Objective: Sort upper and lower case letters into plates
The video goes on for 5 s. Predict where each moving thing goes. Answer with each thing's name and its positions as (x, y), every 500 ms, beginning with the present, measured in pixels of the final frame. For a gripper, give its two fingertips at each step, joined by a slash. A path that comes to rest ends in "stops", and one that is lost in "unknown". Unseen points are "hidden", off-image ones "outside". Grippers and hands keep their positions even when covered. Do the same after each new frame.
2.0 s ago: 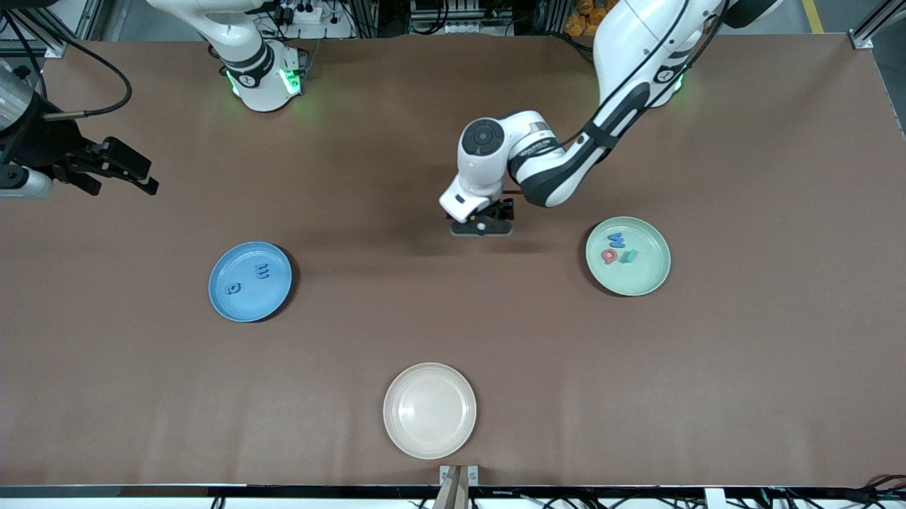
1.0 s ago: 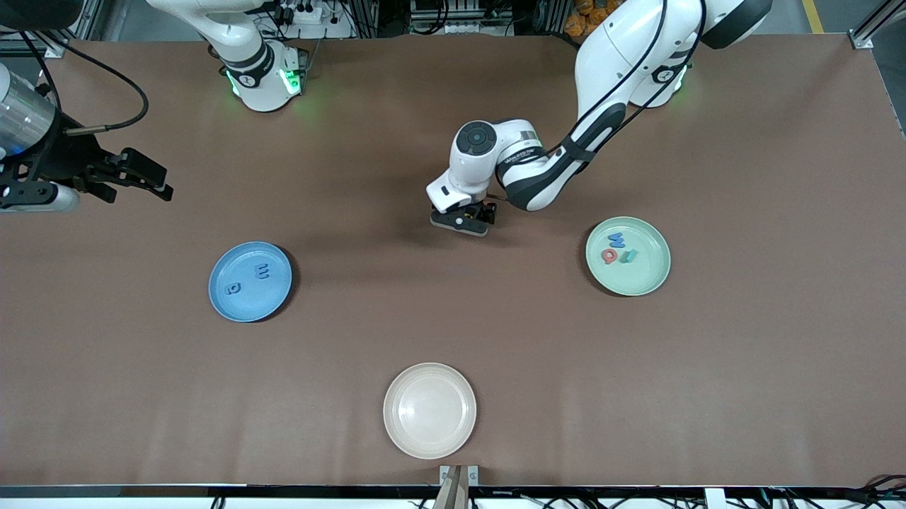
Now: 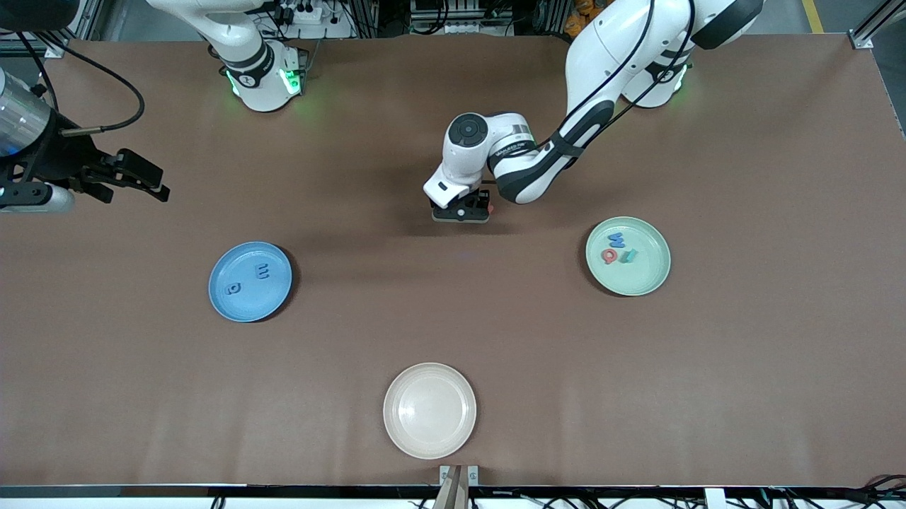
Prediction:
robot's left gripper: (445, 211)/(467, 212) (449, 214)/(467, 214) (454, 219)/(471, 220) (458, 224)/(473, 224) (465, 227)/(476, 226) (470, 227)/(477, 226) (474, 227)/(481, 227) (482, 227)/(489, 227) (517, 244)/(523, 246) (580, 262)/(587, 265) (615, 254)/(622, 257)
robot's right gripper: (113, 197)/(165, 196) (113, 198)/(165, 197) (114, 197)/(168, 194) (115, 190)/(169, 186) (123, 188)/(176, 182) (134, 188)/(187, 182) (137, 188)/(190, 181) (146, 189)/(199, 181) (147, 190)/(200, 183) (157, 189)/(210, 180) (258, 197)/(308, 183)

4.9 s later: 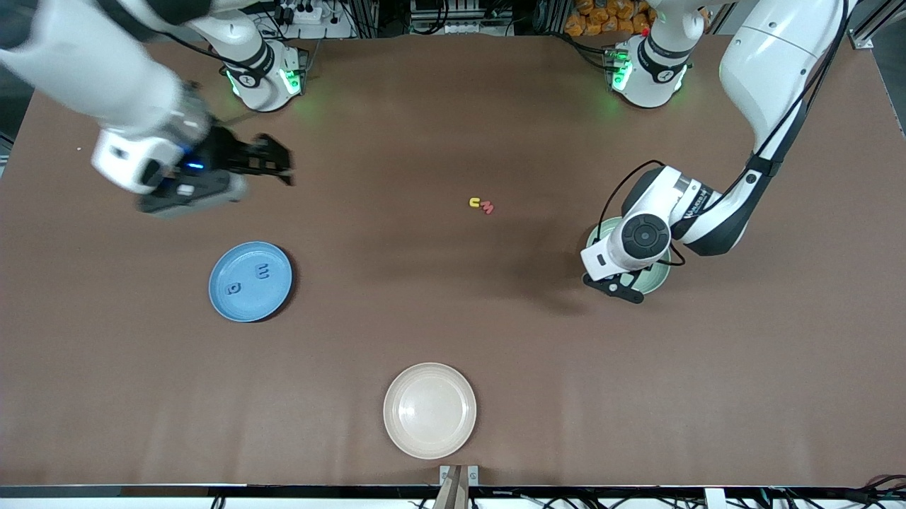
robot's left gripper: (614, 257)/(620, 259) (616, 248)/(624, 250) (606, 247)/(629, 252) (603, 258)/(641, 262) (643, 276)/(688, 276) (706, 293)/(759, 288) (737, 256)/(791, 247) (737, 247)/(791, 238) (764, 244)/(819, 238) (767, 226)/(825, 224) (762, 222)/(821, 221)
robot's right gripper: (239, 196)/(290, 182) (365, 199)/(411, 188) (440, 205)/(475, 191) (460, 211)/(479, 188) (475, 212)/(483, 187) (474, 207)/(480, 184) (472, 209)/(476, 188) (471, 210)/(474, 190) (470, 210)/(474, 191) (470, 211)/(473, 193) (473, 210)/(474, 201)

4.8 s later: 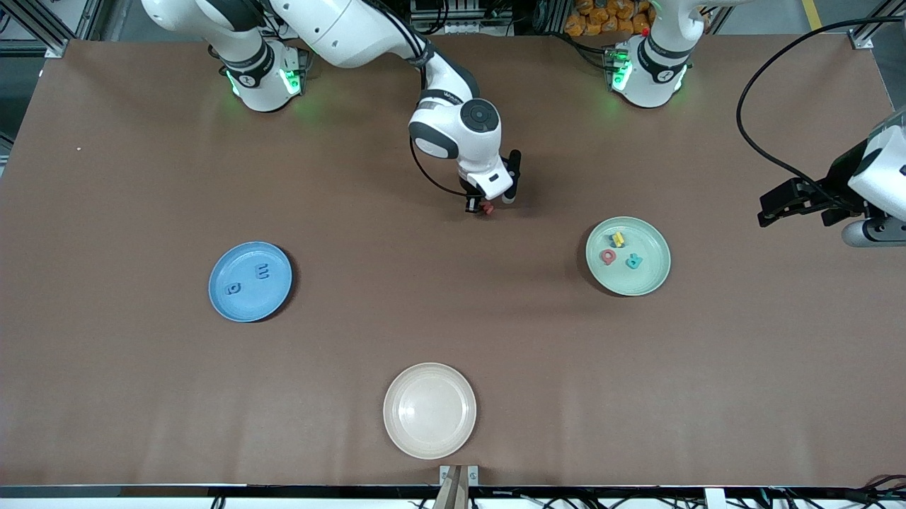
robot's left gripper: (763, 223)/(821, 221) (762, 222)/(820, 220) (754, 212)/(812, 210) (750, 211)/(808, 210) (753, 210)/(812, 209) (760, 205)/(821, 204) (733, 200)/(796, 201) (736, 199)/(799, 198) (741, 189)/(802, 187) stops
robot's right gripper: (472, 210)/(474, 199) (470, 206)/(472, 197) (395, 198)/(401, 188) (280, 212)/(290, 204) (220, 222)/(231, 216) (222, 230)/(233, 225) (229, 234)/(239, 230) (233, 254)/(243, 250) (218, 284)/(246, 273) (228, 280)/(269, 263) (314, 245)/(358, 232)

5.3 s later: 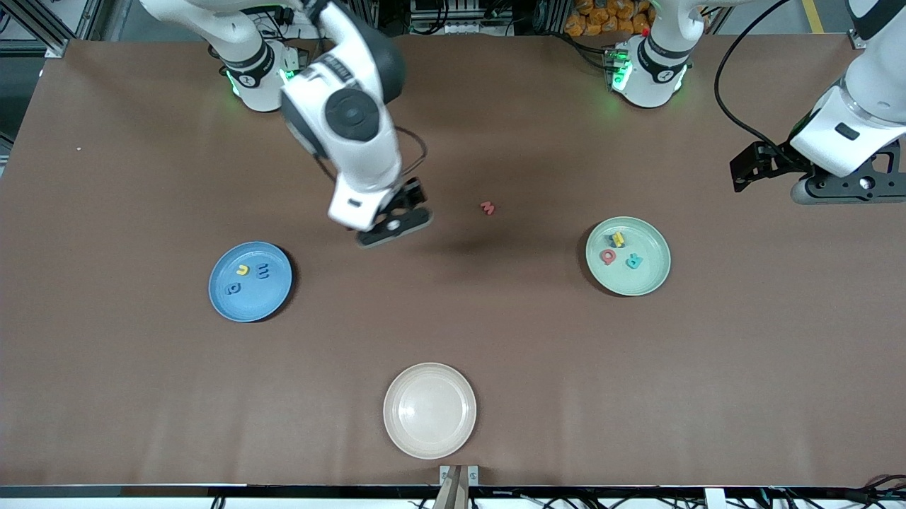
robot's right gripper: (368, 227)/(410, 211) (433, 210)/(469, 190) (467, 204)/(494, 184) (481, 207)/(504, 189) (479, 213)/(499, 197) (481, 216)/(498, 201) (484, 216)/(495, 208) (482, 219)/(490, 214) (444, 226)/(454, 221) (327, 254)/(340, 250) (234, 276)/(247, 274)

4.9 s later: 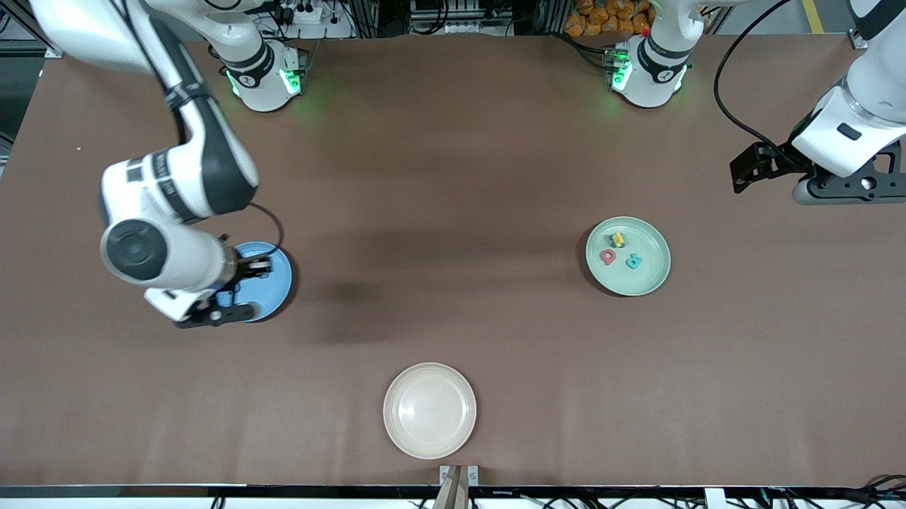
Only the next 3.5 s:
red letter w: hidden hidden (242, 280) (253, 287) (259, 291) stops
robot's right gripper: (244, 274)/(257, 272) (212, 280)/(225, 279) (231, 286)/(245, 285) (197, 295)/(239, 291) (125, 265)/(181, 262) (76, 214)/(136, 215) (48, 196)/(111, 198) (53, 188)/(113, 189)

